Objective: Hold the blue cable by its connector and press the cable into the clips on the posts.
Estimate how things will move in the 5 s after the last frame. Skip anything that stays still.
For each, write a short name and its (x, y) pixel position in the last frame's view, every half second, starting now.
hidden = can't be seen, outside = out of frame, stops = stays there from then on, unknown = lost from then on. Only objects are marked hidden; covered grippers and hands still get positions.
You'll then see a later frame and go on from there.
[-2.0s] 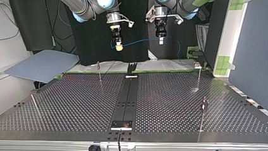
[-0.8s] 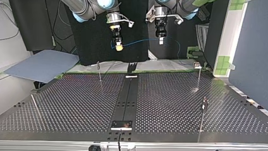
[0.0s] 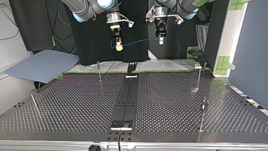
blue cable: (156, 39) (156, 39) (156, 39) (156, 39) (156, 39) (156, 39) (156, 37) (157, 36) (157, 36) (157, 38) (156, 47)
robot's left gripper: (161, 43) (161, 43) (161, 43) (161, 43) (161, 43) (161, 43) (161, 41) (161, 41) (161, 41) (160, 43) (162, 50)
robot's right gripper: (120, 48) (120, 48) (120, 48) (120, 48) (120, 48) (120, 48) (124, 42) (124, 42) (124, 42) (127, 42) (125, 55)

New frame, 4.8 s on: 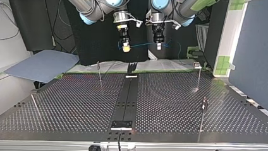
blue cable: (156, 44) (157, 51) (165, 59) (172, 65) (178, 70) (184, 77) (190, 85) (192, 89) (193, 90) (194, 91) (194, 94)
robot's left gripper: (159, 49) (165, 54) (175, 64) (188, 69) (201, 73) (207, 81) (217, 89) (220, 92) (223, 99) (227, 99) (229, 103)
robot's right gripper: (127, 49) (123, 64) (126, 70) (138, 72) (144, 80) (147, 90) (151, 102) (152, 103) (151, 99) (153, 99) (151, 101)

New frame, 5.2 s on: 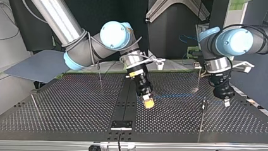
blue cable: (194, 96) (193, 100) (192, 103) (191, 106) (191, 105) (191, 104) (190, 105) (188, 108) stops
robot's left gripper: (228, 105) (228, 112) (228, 118) (227, 124) (226, 124) (229, 121) (219, 118) (215, 107) (206, 90) (208, 87) (213, 87)
robot's right gripper: (150, 102) (145, 104) (139, 106) (137, 112) (134, 113) (135, 112) (134, 113) (133, 113) (132, 113) (133, 112) (134, 112)

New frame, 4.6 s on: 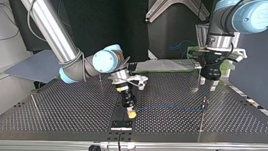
robot's left gripper: (208, 86) (213, 87) (209, 88) (209, 91) (208, 90) (208, 90) (199, 89) (186, 102) (170, 101) (178, 106) (178, 113)
robot's right gripper: (133, 112) (134, 112) (133, 112) (133, 111) (133, 110) (133, 110) (132, 110) (129, 109) stops

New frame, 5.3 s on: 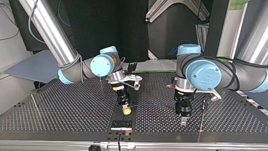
blue cable: (186, 110) (186, 110) (186, 110) (183, 103) (179, 94) (178, 90) (178, 87) (176, 86) (173, 83) (170, 78) (168, 76)
robot's left gripper: (183, 120) (183, 118) (187, 117) (181, 109) (166, 94) (159, 80) (155, 73) (147, 65) (143, 60) (139, 56) (133, 55)
robot's right gripper: (128, 109) (128, 109) (128, 108) (124, 104) (120, 94) (118, 87) (117, 81) (112, 73) (110, 58) (105, 44) (99, 39)

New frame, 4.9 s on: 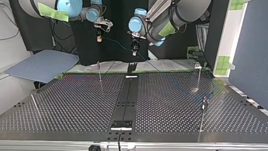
blue cable: (168, 75) (166, 76) (163, 77) (161, 81) (161, 83) (159, 81) (158, 81) (158, 84) (158, 85) (157, 81) (157, 80)
robot's left gripper: (135, 55) (128, 52) (123, 52) (119, 54) (119, 58) (117, 57) (112, 60) (111, 62) (111, 64) (110, 64) (109, 65)
robot's right gripper: (101, 39) (93, 42) (81, 51) (78, 52) (78, 54) (74, 58) (71, 60) (72, 61) (72, 62) stops

